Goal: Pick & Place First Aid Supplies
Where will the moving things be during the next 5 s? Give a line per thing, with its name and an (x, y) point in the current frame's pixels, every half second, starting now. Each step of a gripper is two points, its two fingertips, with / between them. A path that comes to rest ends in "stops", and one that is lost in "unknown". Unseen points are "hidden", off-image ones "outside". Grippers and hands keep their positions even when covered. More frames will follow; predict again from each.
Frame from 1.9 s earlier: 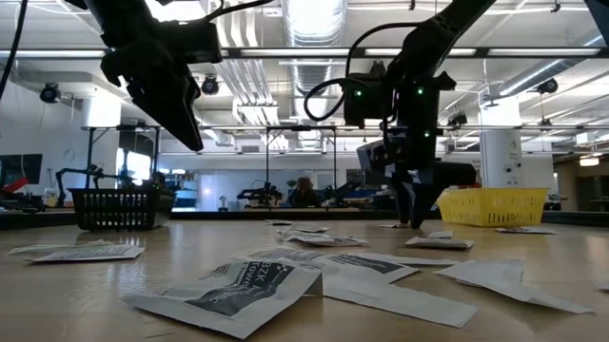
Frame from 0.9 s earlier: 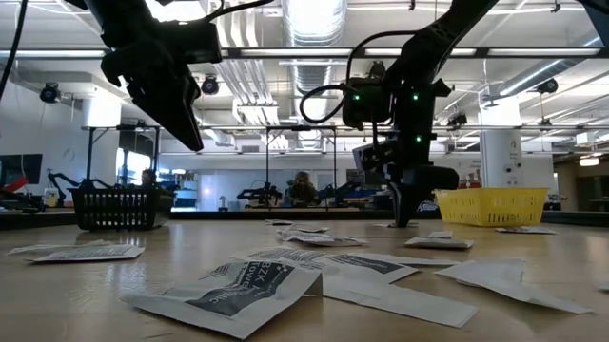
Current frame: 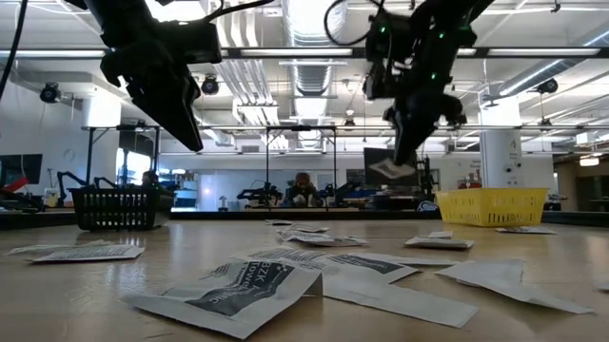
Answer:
small white printed wipe packet: (392, 169) (415, 154) (439, 139) (466, 155) (482, 178) (487, 194) hidden hidden hidden hidden hidden
robot's left gripper: (198, 148)/(196, 148) (198, 148)/(196, 148) (198, 148)/(196, 148) (201, 147)/(199, 147) (214, 139)/(212, 139) (214, 139)/(212, 138) (213, 139)/(212, 139) (204, 132)/(201, 128) (156, 121)/(148, 112) (56, 116)/(40, 101) outside
robot's right gripper: (397, 164)/(397, 164) (402, 110)/(402, 110) (437, 117)/(438, 117) (467, 156)/(467, 156) (483, 178)/(483, 178) (486, 186)/(486, 186) (488, 194)/(488, 193) (472, 172)/(475, 170) (460, 156)/(461, 156) (457, 152)/(458, 153) (456, 152)/(457, 152)

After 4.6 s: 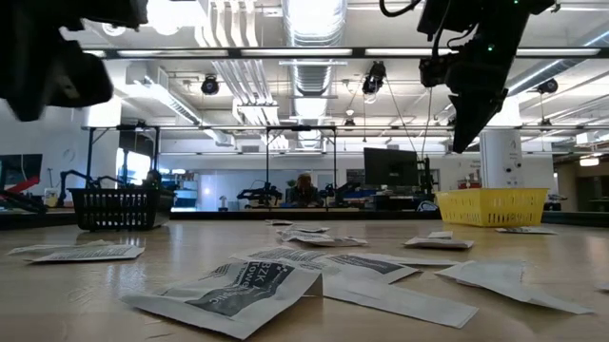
white wrapped bandage strip: (60, 247) (60, 247) (60, 247) (60, 247) (60, 247) (60, 247) (55, 245) (50, 243) (46, 241) (83, 194) (120, 146)
white towelette packet with fine print: (88, 253) (88, 253) (88, 253) (88, 253) (88, 253) (88, 253) (92, 254) (96, 255) (101, 256) stops
robot's left gripper: (22, 114)/(2, 96) (1, 56)/outside (41, 120)/(13, 117) (50, 175)/(28, 181) (78, 197)/(46, 206) (67, 236)/(35, 249) (54, 260)/(26, 273) (37, 268)/(23, 274) (29, 248)/(21, 249) (28, 204)/(27, 204) (116, 139)/(116, 139)
robot's right gripper: (457, 152)/(458, 153) (456, 152)/(457, 152) (456, 152)/(457, 153) (461, 160)/(462, 160) (465, 164)/(466, 164) (465, 164)/(466, 164) (465, 164)/(465, 164) stops

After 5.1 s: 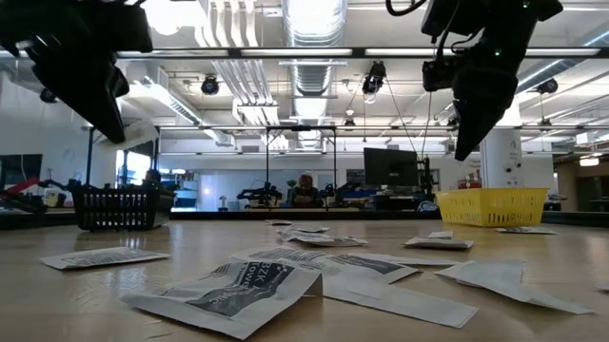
white wrapped bandage strip: (128, 137) (131, 161) (135, 186) hidden hidden hidden hidden hidden hidden hidden hidden
robot's left gripper: (123, 141)/(122, 141) (130, 168)/(130, 168) (131, 182)/(131, 182) (130, 189)/(130, 189) (130, 187)/(135, 189) (154, 162)/(160, 164) (199, 129)/(203, 128) (216, 118)/(218, 116) (235, 148)/(236, 149) (238, 137)/(236, 136) (232, 139)/(229, 138)
robot's right gripper: (459, 160)/(459, 160) (448, 156)/(449, 157) (430, 138)/(430, 139) (415, 117)/(415, 119) (415, 119)/(416, 120) (424, 124)/(424, 126) (492, 151)/(491, 152) (541, 161)/(538, 161) (554, 163)/(550, 162) (552, 180)/(543, 178) (529, 216)/(521, 211)

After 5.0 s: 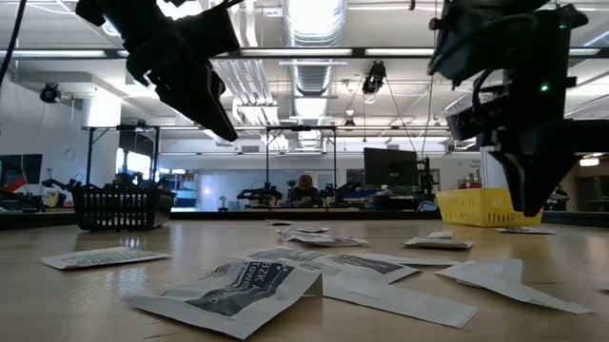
white towelette packet with dark label: (525, 230) (525, 230) (525, 230) (525, 230) (525, 230) (525, 230) (527, 230) (522, 230) (531, 229) (508, 230) (484, 231)
robot's left gripper: (232, 139)/(229, 138) (223, 146)/(219, 145) (223, 146)/(219, 145) (223, 146)/(219, 145) (223, 146)/(219, 145) (223, 146)/(219, 145) (223, 146)/(219, 145) (223, 146)/(219, 145) (222, 146)/(218, 146) (219, 149)/(214, 149) (218, 149)/(214, 149)
robot's right gripper: (529, 216)/(521, 211) (531, 203)/(522, 202) (510, 218)/(503, 216) (518, 219)/(510, 215) (515, 224)/(509, 220) (518, 233)/(513, 229) (523, 243)/(520, 240) (518, 239)/(516, 238) (522, 234)/(522, 234) (470, 167)/(470, 167) (478, 157)/(478, 157)

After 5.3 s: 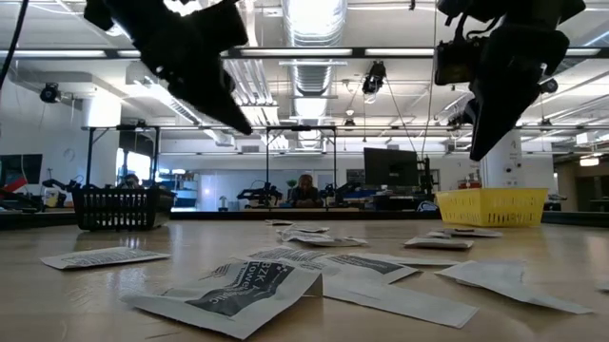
white towelette packet with dark label: (470, 232) (470, 232) (466, 233) (444, 234) (423, 233) (423, 233) (423, 233) (423, 233) (423, 233) (424, 232) (423, 197)
small plain white packet: (439, 235) (439, 235) (439, 235) (406, 235) (383, 233) (383, 233) (383, 233) (383, 233) (383, 233) (388, 234) (394, 234)
robot's left gripper: (250, 131)/(247, 129) (319, 130)/(319, 130) (279, 155)/(277, 156) (281, 161)/(279, 161) (285, 157)/(283, 157) (263, 172)/(259, 173) (232, 138)/(226, 137) (209, 139)/(201, 139) (199, 146)/(191, 146) stops
robot's right gripper: (479, 156)/(476, 161) (502, 165)/(499, 169) (484, 229)/(482, 228) (459, 237)/(456, 235) (431, 212)/(431, 213) (435, 169)/(431, 171) (426, 175)/(423, 174) (426, 216)/(422, 213) (406, 236)/(403, 231) (409, 248)/(408, 247) (405, 207)/(405, 207)

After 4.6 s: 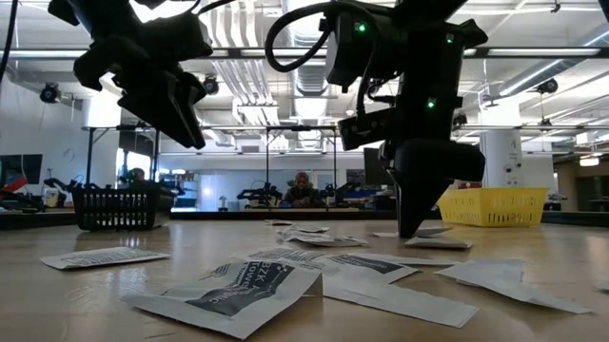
white towelette packet with dark label: (424, 232) (423, 188) (428, 150) (443, 145) (457, 163) (469, 182) (479, 198) hidden hidden hidden hidden
robot's left gripper: (200, 146)/(192, 145) (200, 146)/(192, 145) (202, 144)/(195, 143) (220, 133)/(216, 133) (224, 130)/(222, 131) (224, 130)/(222, 131) (230, 125)/(228, 128) (242, 135)/(249, 131) (259, 126)/(268, 120) (254, 166)/(263, 164) (265, 191)/(270, 190)
robot's right gripper: (409, 246)/(408, 246) (405, 197)/(405, 197) (412, 137)/(412, 136) (429, 137)/(429, 137) (454, 169)/(454, 169) (471, 188)/(471, 188) (463, 183)/(468, 182) (448, 157)/(454, 157) (441, 140)/(444, 142) (431, 132)/(434, 134) (429, 129)/(433, 132)

